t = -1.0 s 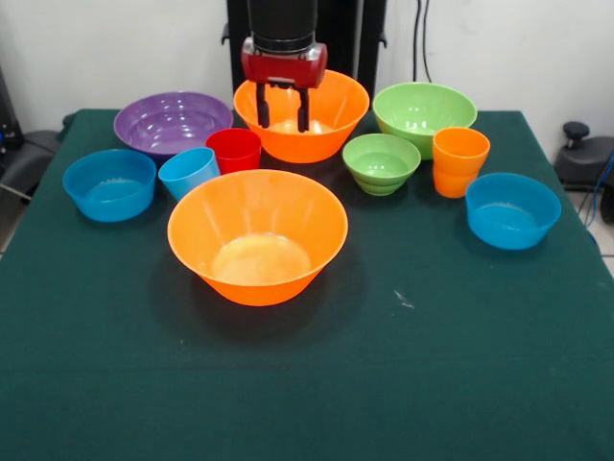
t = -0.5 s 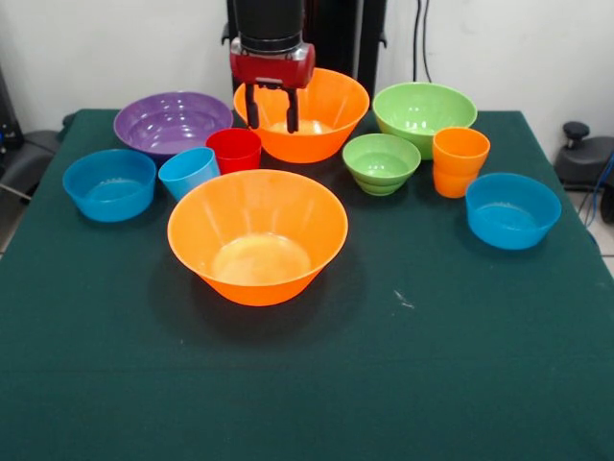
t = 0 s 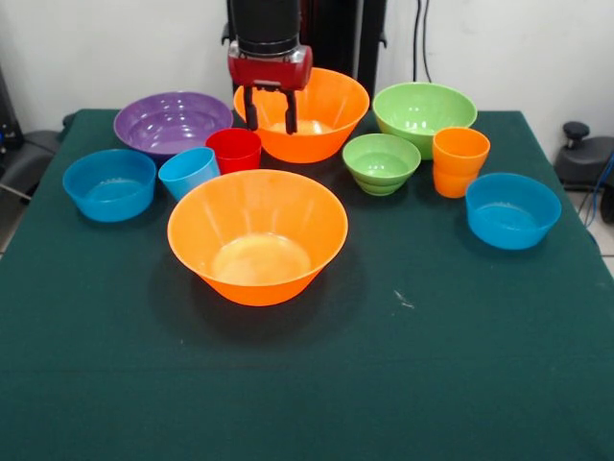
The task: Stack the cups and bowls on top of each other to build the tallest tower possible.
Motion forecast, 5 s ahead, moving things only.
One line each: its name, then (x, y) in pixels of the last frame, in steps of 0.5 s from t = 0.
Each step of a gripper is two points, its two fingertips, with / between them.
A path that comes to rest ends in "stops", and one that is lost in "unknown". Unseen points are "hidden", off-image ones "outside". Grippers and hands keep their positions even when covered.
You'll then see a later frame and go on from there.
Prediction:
large orange bowl: (301, 114) (302, 108) (302, 101) (306, 109) stops
red cup: (235, 155) (235, 156) (234, 156) (228, 156) (215, 160) (232, 156) stops
light blue cup: (192, 176) (190, 176) (190, 176) (183, 179) (153, 222) (150, 223) stops
gripper: (290, 132)/(262, 129) (298, 143)/(270, 141) (296, 151)/(269, 149) (289, 148)/(261, 146) (272, 137)/(243, 135) (279, 137)/(250, 136) (282, 137)/(252, 136) (286, 139)/(257, 138) (308, 143)/(279, 143) (311, 145)/(283, 145) (295, 143)/(266, 142)

